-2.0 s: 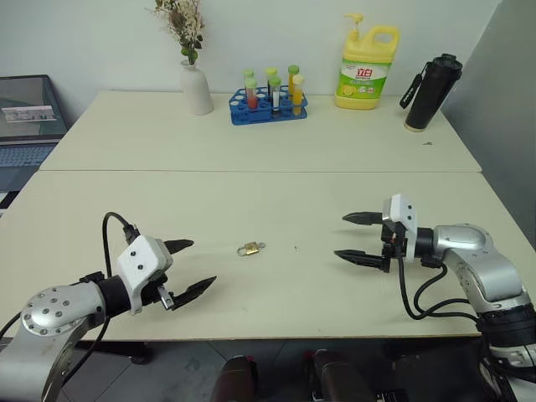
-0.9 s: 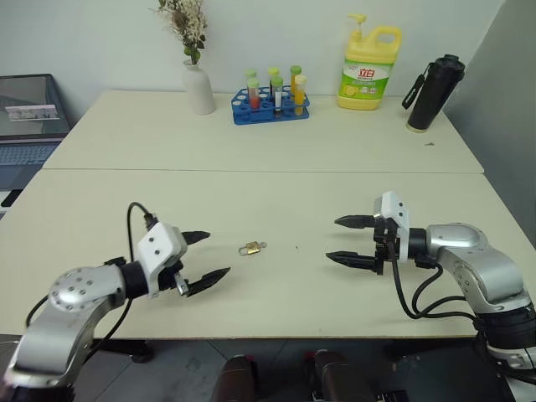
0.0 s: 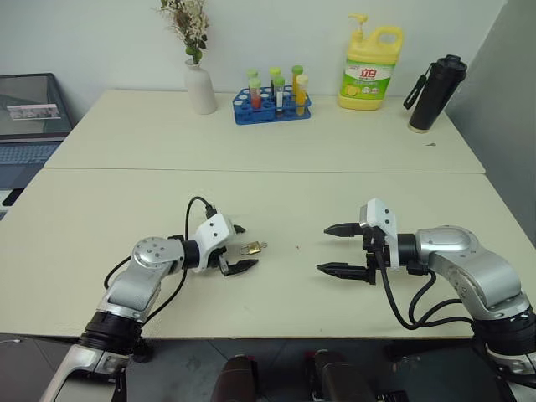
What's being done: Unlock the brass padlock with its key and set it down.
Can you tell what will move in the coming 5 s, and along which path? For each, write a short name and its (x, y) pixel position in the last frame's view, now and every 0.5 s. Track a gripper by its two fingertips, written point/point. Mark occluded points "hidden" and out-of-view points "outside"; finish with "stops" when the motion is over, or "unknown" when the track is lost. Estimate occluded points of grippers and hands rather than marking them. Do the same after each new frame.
brass padlock: (250, 249) (252, 249) (264, 248) (299, 234) (291, 238) (293, 233) (296, 234) (297, 234) (298, 234) (296, 233) (296, 242)
small silver key: (262, 245) (263, 246) (276, 247) (314, 234) (306, 238) (307, 233) (309, 234) (311, 235) (312, 235) (309, 233) (308, 243)
left gripper: (246, 230)/(259, 260) (254, 238)/(262, 259) (267, 242)/(271, 255) (307, 226)/(306, 242) (299, 229)/(295, 244) (301, 224)/(297, 239) (303, 225)/(299, 240) (304, 226)/(300, 240) (305, 226)/(301, 240) (303, 225)/(299, 238) (302, 234)/(298, 245)
right gripper: (323, 231)/(316, 266) (322, 233)/(315, 268) (328, 233)/(318, 267) (349, 237)/(336, 269) (337, 229)/(323, 260) (318, 223)/(306, 250) (308, 233)/(307, 239) (309, 233)/(308, 237) (309, 234)/(308, 236) (307, 232)/(306, 235) (315, 227)/(312, 234)

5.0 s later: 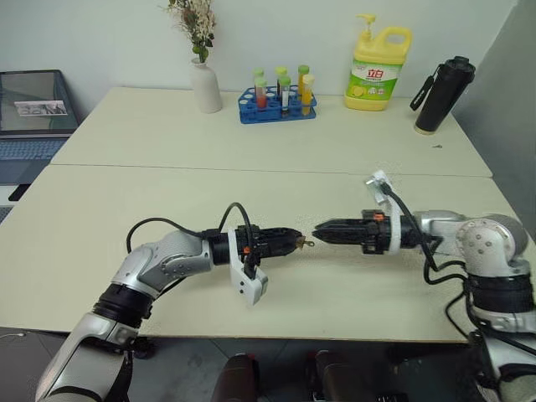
brass padlock: (296, 242) (295, 237) (297, 234) (297, 233) (296, 230) (300, 223) (298, 226) (295, 228) (297, 228) (299, 227) (301, 226)
left gripper: (302, 234)/(298, 245) (301, 228)/(296, 242) (304, 225)/(299, 240) (300, 231)/(295, 251) (295, 238)/(291, 264) (285, 234)/(286, 255) (276, 199)/(277, 202) (291, 212)/(292, 216) (293, 217)/(294, 221) (295, 222)/(296, 227) (296, 219)/(298, 223)
right gripper: (315, 227)/(312, 234) (303, 220)/(295, 246) (304, 223)/(296, 244) (301, 223)/(296, 240) (300, 224)/(296, 235) (303, 219)/(299, 228) (301, 221)/(298, 230) stops

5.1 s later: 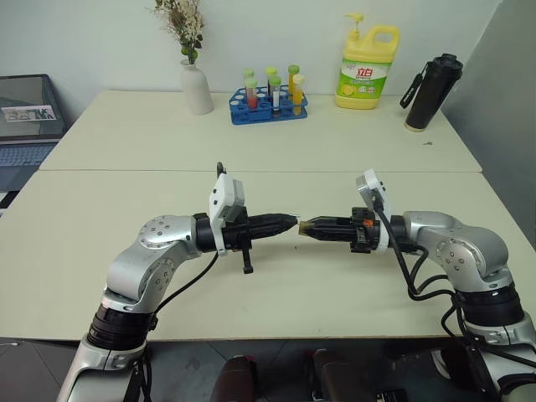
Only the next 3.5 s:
brass padlock: (301, 225) (301, 226) (301, 226) (304, 227) (306, 252) stops
left gripper: (296, 218)/(298, 222) (293, 220)/(294, 224) (294, 219)/(295, 222) (271, 224)/(271, 229) (263, 241)/(265, 279) (270, 241)/(272, 280) (264, 244)/(269, 282) (251, 248)/(260, 283)
right gripper: (303, 222)/(300, 233) (302, 224)/(299, 234) (303, 224)/(300, 235) (307, 225)/(303, 235) (308, 250)/(305, 259) (306, 254)/(303, 260) (322, 251)/(319, 269) (343, 246)/(338, 283)

